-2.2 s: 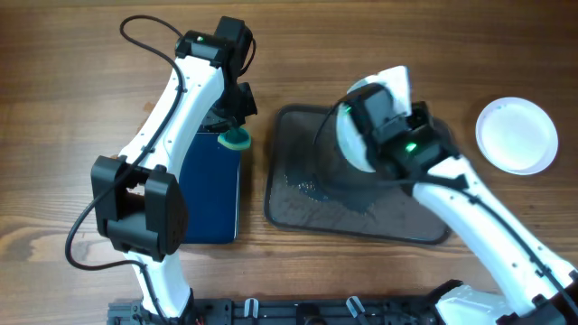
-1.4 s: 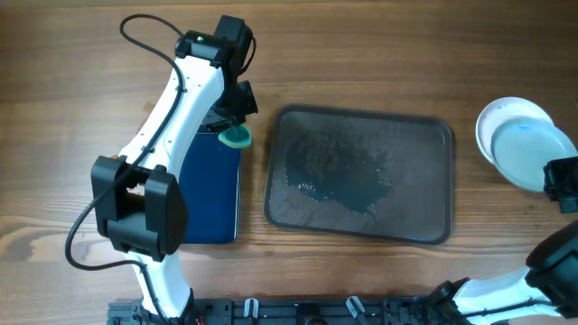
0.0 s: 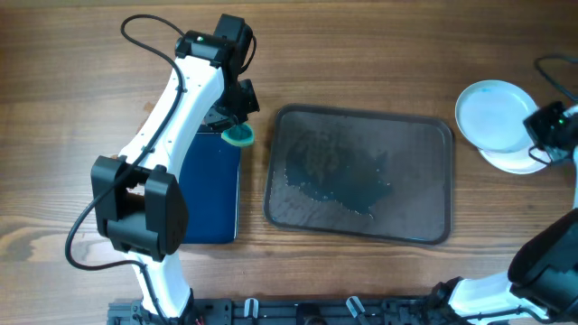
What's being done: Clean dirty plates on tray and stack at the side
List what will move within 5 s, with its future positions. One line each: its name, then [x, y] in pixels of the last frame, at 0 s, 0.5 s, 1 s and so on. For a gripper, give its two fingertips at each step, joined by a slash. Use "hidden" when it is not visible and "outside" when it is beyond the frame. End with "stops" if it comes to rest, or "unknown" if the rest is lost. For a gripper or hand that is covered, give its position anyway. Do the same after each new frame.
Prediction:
light blue plate: [497, 116] [500, 118] [510, 132] [517, 143] stops
green sponge: [238, 135] [240, 135] [240, 135] [235, 147] [221, 174] [197, 198] [194, 190] stops
robot's left gripper: [238, 123]/[238, 123] [240, 123]/[240, 123] [240, 123]/[240, 123] [236, 130]/[236, 129] [220, 166]/[221, 166] [182, 195]/[220, 180] [173, 162]/[218, 146] [134, 203]/[191, 197] [116, 227]/[175, 219] stops
robot's right gripper: [532, 126]/[532, 126] [507, 141]/[507, 142] [527, 169]/[527, 170] [516, 104]/[540, 137] [473, 86]/[514, 110] [459, 94]/[502, 113] [473, 88]/[538, 80] [464, 133]/[537, 109] [455, 131]/[518, 110] [454, 128]/[516, 108] [451, 134]/[512, 114]

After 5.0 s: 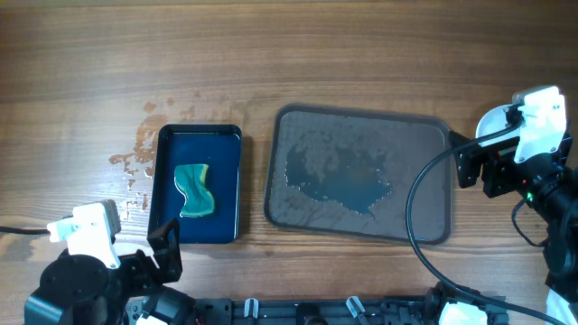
robot's left gripper: [116, 230]/[175, 222] [116, 230]/[174, 222] [115, 230]/[174, 222] [115, 230]/[174, 222] [115, 230]/[174, 222] [115, 230]/[174, 222] [115, 230]/[174, 222] [115, 230]/[174, 222] [115, 231]/[174, 222] [65, 168]/[121, 145] [103, 153]/[151, 145]
robot's right gripper: [451, 134]/[512, 114] [451, 112]/[508, 98] [478, 94]/[535, 102] [460, 149]/[499, 157] [445, 155]/[483, 163] [413, 168]/[461, 163] stops

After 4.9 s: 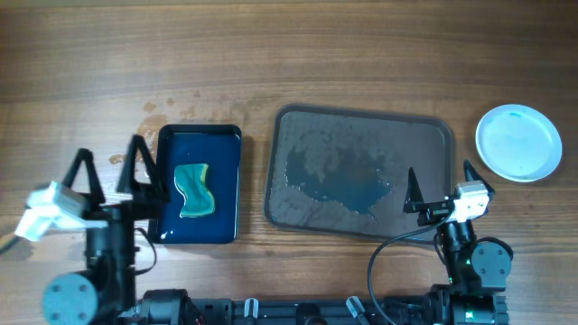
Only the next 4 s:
robot's left gripper: [90, 148]/[139, 137] [117, 162]/[163, 159] [122, 160]/[166, 160] [149, 176]/[187, 167] [152, 175]/[196, 171] stops

